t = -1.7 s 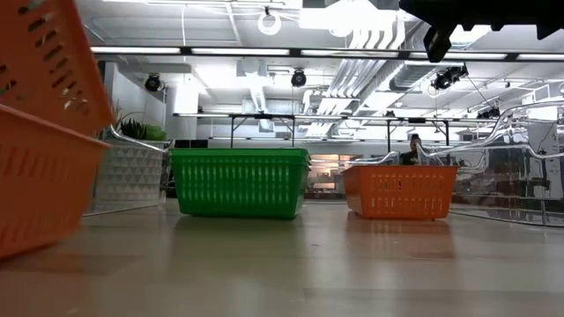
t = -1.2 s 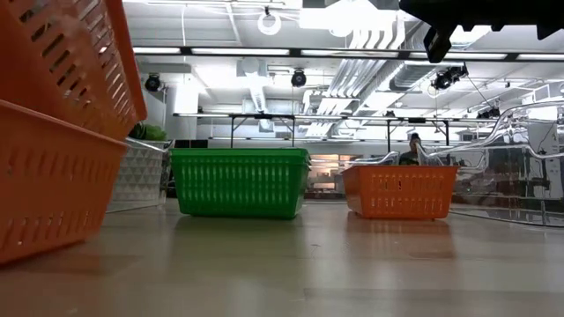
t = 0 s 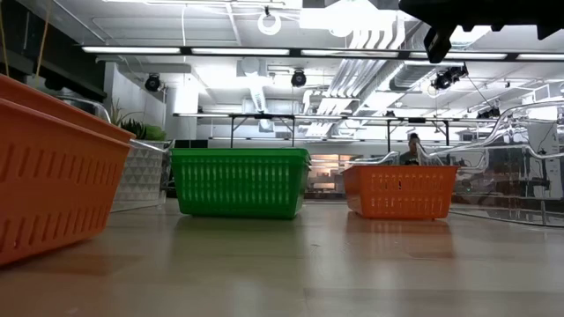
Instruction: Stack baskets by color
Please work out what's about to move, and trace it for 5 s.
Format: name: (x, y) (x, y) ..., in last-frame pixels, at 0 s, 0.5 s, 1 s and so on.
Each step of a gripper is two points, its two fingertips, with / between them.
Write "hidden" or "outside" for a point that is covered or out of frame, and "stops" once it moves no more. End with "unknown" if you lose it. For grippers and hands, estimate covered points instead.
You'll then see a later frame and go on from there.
orange slotted basket: (400, 192) (400, 192) (400, 192) (400, 192) (400, 192) (400, 192) (400, 192) (400, 192) (400, 192) (397, 182) (335, 32)
robot's right gripper: (400, 5)/(400, 5) (400, 2)/(400, 2) outside outside outside (367, 8)/(367, 8) (372, 93)/(372, 94) (413, 89)/(408, 111) (412, 184)/(400, 183) (404, 173)/(403, 173) outside

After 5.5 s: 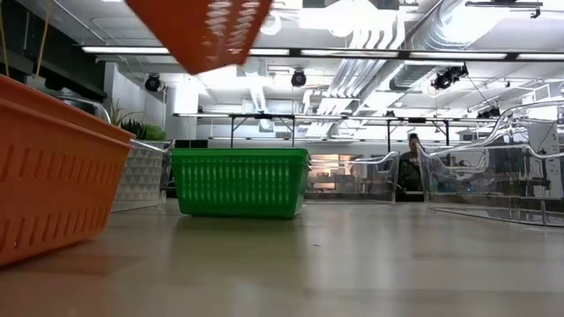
orange slotted basket: (51, 180) (51, 180) (64, 182) (75, 183) (76, 183) (77, 183) (77, 183) (77, 183) (77, 183) (85, 184) (90, 185)
orange slotted basket: (51, 162) (51, 162) (64, 161) (75, 160) (76, 160) (77, 159) (77, 159) (77, 159) (77, 159) (85, 159) (90, 159)
orange slotted basket: (199, 7) (104, 28) (85, 65) (70, 101) (71, 119) (72, 127) (72, 127) (72, 127) (72, 127) (82, 132) (89, 136)
robot's left gripper: outside outside outside outside outside outside outside (240, 3)/(240, 3) outside outside (115, 6)/(115, 6)
robot's right gripper: outside outside outside outside outside (367, 7)/(346, 22) (494, 10)/(493, 11) outside (472, 13)/(472, 13) (456, 19)/(456, 19) (455, 16)/(455, 16)

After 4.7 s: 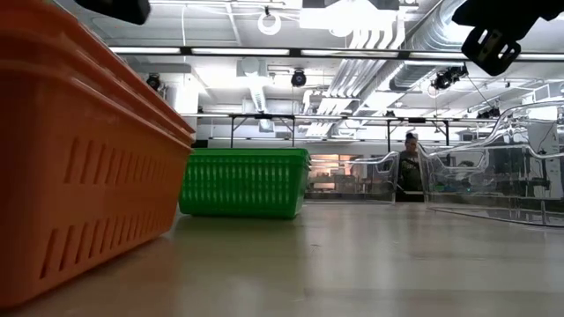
robot's right gripper: (456, 19)/(456, 19) (454, 15)/(454, 15) outside outside outside outside (404, 19)/(404, 19) (445, 90)/(455, 101) (402, 80)/(418, 97) (355, 117)/(355, 119) (355, 178)/(348, 175)

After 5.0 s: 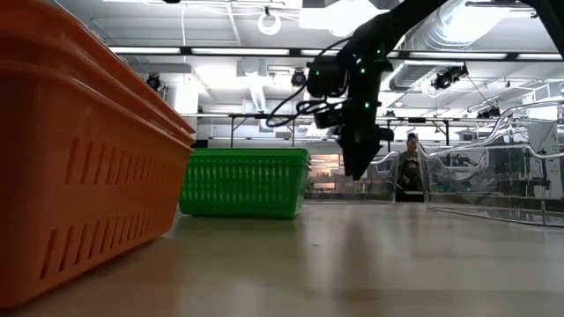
clear plastic bin: (345, 179) (328, 145) (315, 108) (341, 58) (427, 16) (482, 58) (509, 115) (509, 139) (505, 154) (503, 158) (502, 158)
clear plastic bin: (502, 172) (502, 172) (502, 172) (502, 172) (502, 172) (502, 172) (512, 175) (513, 176) (507, 177) stops
robot's right gripper: (355, 178)/(348, 175) (345, 176)/(345, 176) (315, 99)/(315, 99) (338, 35)/(338, 35) outside (470, 33)/(470, 33) (493, 87)/(493, 87) (494, 123)/(494, 123) (486, 125)/(490, 124) (441, 72)/(467, 74) (443, 55)/(460, 62)

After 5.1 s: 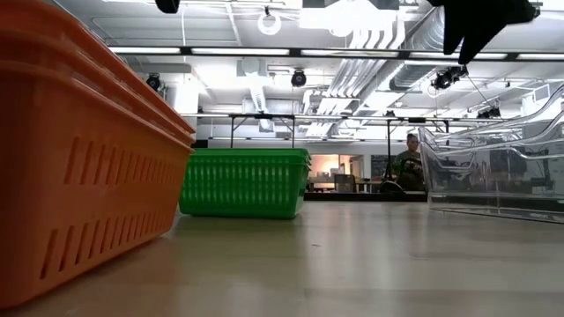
clear plastic bin: (502, 158) (502, 158) (502, 158) (502, 158) (502, 158) (502, 158) (502, 158) (502, 158) (502, 157) (499, 150) (497, 143)
robot's right gripper: (447, 57)/(462, 65) (422, 50)/(423, 50) (409, 44)/(409, 44) (403, 40)/(403, 40) (397, 34)/(397, 34) (402, 25)/(402, 25) (417, 18)/(417, 18) (443, 72)/(443, 72) (557, 144)/(557, 144) (507, 141)/(507, 141) (462, 84)/(462, 84)

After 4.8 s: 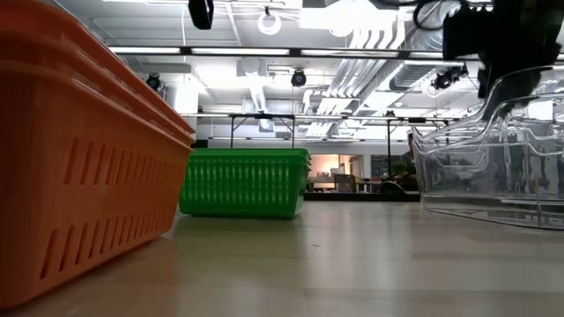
clear plastic bin: hidden hidden hidden hidden hidden hidden hidden (148, 114) (203, 97) (251, 90) (289, 100)
robot's left gripper: outside outside outside (214, 10)/(216, 1) (152, 95)/(169, 87) (137, 144)/(159, 142) (143, 154)/(146, 154) (153, 102)/(153, 102) (203, 42)/(203, 42) (286, 63)/(286, 63) (303, 69)/(303, 69)
robot's right gripper: (486, 122)/(486, 122) (397, 23)/(397, 23) outside (376, 0)/(376, 0) (375, 5)/(375, 5) (376, 7)/(376, 7) (376, 10)/(376, 10) (376, 9)/(376, 9) outside (346, 17)/(360, 38) (336, 58)/(354, 73)

